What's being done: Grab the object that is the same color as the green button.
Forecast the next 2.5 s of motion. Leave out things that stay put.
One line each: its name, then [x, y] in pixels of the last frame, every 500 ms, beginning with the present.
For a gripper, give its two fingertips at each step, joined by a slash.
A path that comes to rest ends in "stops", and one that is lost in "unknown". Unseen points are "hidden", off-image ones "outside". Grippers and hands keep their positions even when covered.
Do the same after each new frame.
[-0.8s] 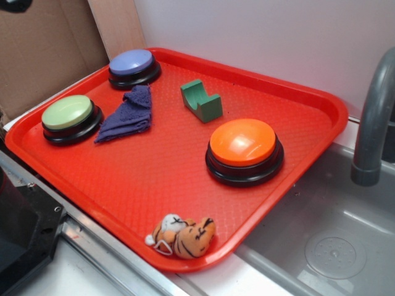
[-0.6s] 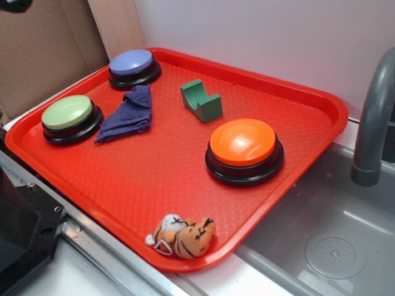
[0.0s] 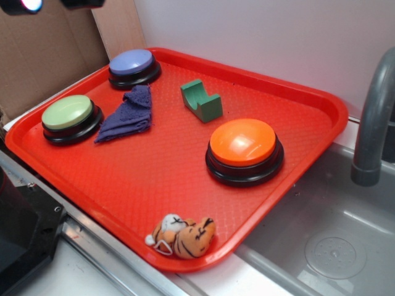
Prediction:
robot's right gripper: [40, 18]/[90, 12] [118, 53]/[169, 28] [165, 88]/[206, 66] [176, 108]/[214, 89] [186, 107]/[214, 94] [181, 91]/[213, 84]

